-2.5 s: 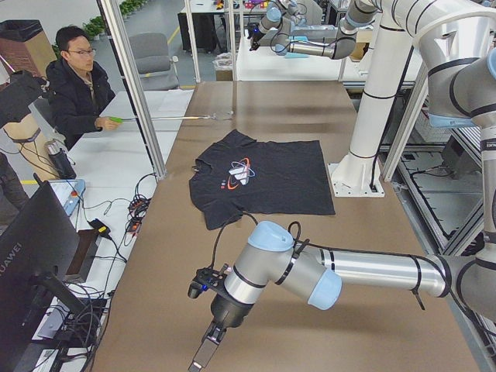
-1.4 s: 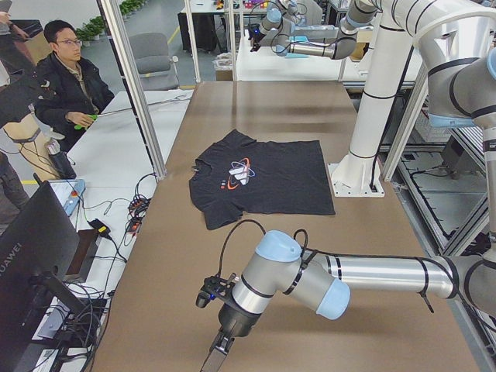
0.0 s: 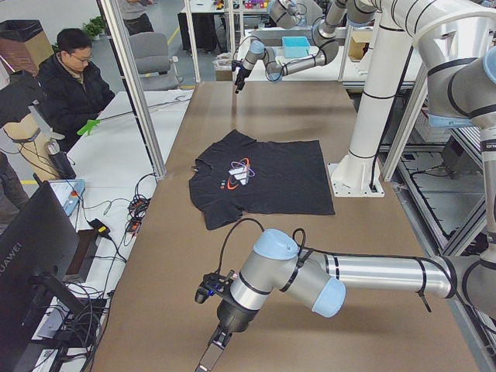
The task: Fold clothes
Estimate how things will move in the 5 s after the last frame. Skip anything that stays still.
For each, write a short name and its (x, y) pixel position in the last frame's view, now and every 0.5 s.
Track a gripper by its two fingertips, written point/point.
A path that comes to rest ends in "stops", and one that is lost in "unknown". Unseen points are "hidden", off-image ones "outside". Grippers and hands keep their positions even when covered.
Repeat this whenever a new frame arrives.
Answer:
left gripper: (199, 370)/(201, 367) (199, 370)/(201, 366) (198, 369)/(201, 364) (198, 367)/(200, 362) (198, 366)/(200, 360) (198, 364)/(200, 358) (199, 362)/(201, 357) (200, 360)/(202, 355) (201, 359)/(203, 354) (201, 349)/(203, 344) (201, 299)/(203, 295)
right gripper: (235, 93)/(238, 93) (234, 110)/(237, 110) (233, 127)/(236, 127) (234, 129)/(236, 129) (234, 129)/(236, 129) (235, 131)/(236, 131) (234, 136)/(235, 136) (233, 141)/(235, 141) (233, 146)/(234, 146) (234, 150)/(236, 150) (235, 152)/(237, 152)

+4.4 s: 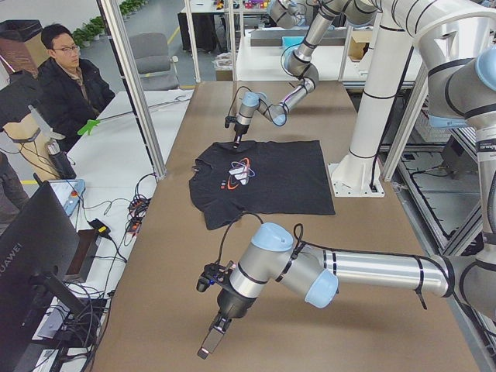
left gripper: (201, 358)/(203, 353) (201, 308)/(203, 304) (201, 261)/(202, 257) (200, 242)/(201, 239) (200, 233)/(202, 229) (202, 234)/(203, 229) (203, 230)/(204, 226) (204, 225)/(206, 221) (205, 224)/(207, 220) (206, 226)/(207, 222) (205, 228)/(207, 224)

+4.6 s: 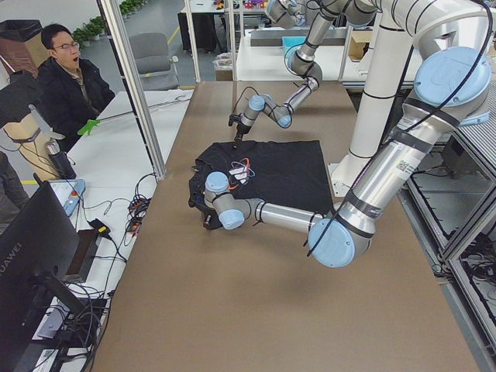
left gripper: (206, 227)/(208, 223) (205, 229)/(207, 225) (204, 230)/(206, 226) (204, 231)/(205, 227) (203, 231)/(205, 228) (204, 230)/(205, 228) (210, 220)/(211, 218) (217, 206)/(218, 204) (223, 193)/(224, 192) (226, 183)/(227, 181) (222, 181)/(223, 177)

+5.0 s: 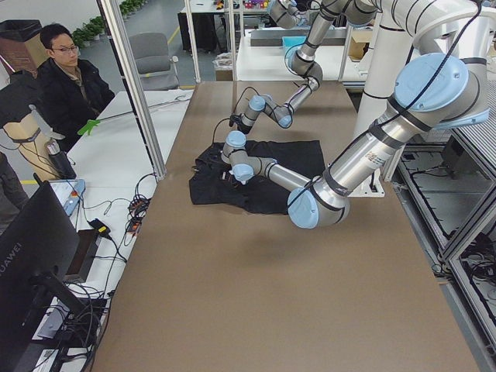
left gripper: (222, 181)/(223, 177) (237, 182)/(238, 178) (252, 184)/(253, 179) (266, 186)/(266, 181) (278, 188)/(278, 183) (290, 190)/(290, 185) (293, 191)/(293, 187) (293, 192)/(293, 187) (301, 198)/(301, 193) (315, 207)/(315, 202) (329, 216)/(328, 212)
right gripper: (233, 149)/(236, 149) (245, 146)/(248, 146) (257, 143)/(260, 144) (273, 142)/(276, 142) (292, 141)/(295, 142) (312, 141)/(314, 142) (316, 141)/(319, 142) stops

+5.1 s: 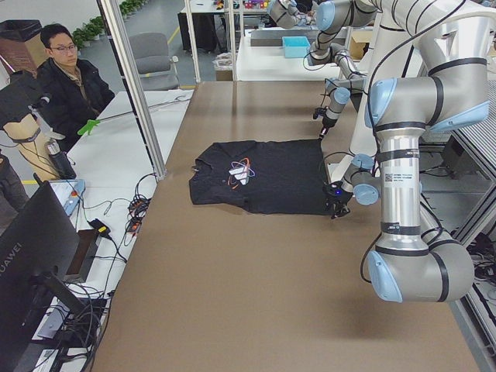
black printed T-shirt: (262, 177) (262, 177) (262, 177) (262, 176) (262, 175) (263, 174) (256, 173) (247, 173) (242, 173) (237, 173) (233, 173)
left gripper: (332, 219)/(332, 214) (333, 217)/(332, 214) (333, 216)/(333, 214) (333, 210)/(333, 209) (332, 202)/(332, 200) (332, 193)/(332, 192) (311, 188)/(311, 186) (283, 183)/(283, 181) (262, 184)/(262, 183) (242, 187)/(242, 185) (223, 189)/(223, 188)
right gripper: (319, 140)/(321, 140) (319, 140)/(321, 140) (319, 140)/(321, 140) (319, 138)/(321, 138) (319, 134)/(321, 134) (319, 130)/(321, 130) (301, 125)/(303, 125) (278, 118)/(280, 118) (260, 117)/(261, 117) (243, 117)/(244, 117) (226, 117)/(227, 117)

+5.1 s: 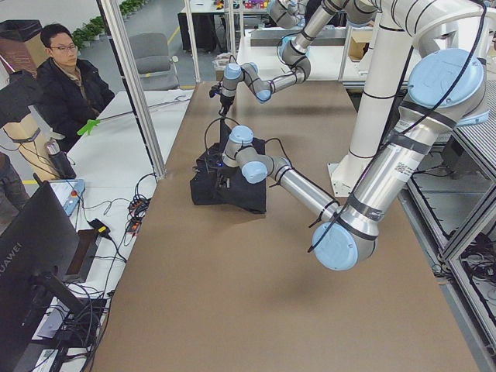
left gripper: (218, 190)/(218, 188) (208, 198)/(208, 196) (204, 201)/(203, 198) (200, 204)/(198, 199) (193, 204)/(192, 199) (190, 202)/(189, 197) (187, 198)/(186, 194) (185, 195)/(184, 192) (186, 196)/(184, 193) (186, 199)/(184, 195) (186, 200)/(184, 197)
right gripper: (222, 117)/(223, 117) (216, 126)/(218, 126) (212, 126)/(214, 127) (210, 126)/(213, 128) (225, 129)/(227, 131) (237, 133)/(240, 135) (249, 137)/(252, 139) (259, 141)/(263, 143) (261, 141)/(264, 143) (268, 137)/(270, 138) (271, 135)/(274, 136)

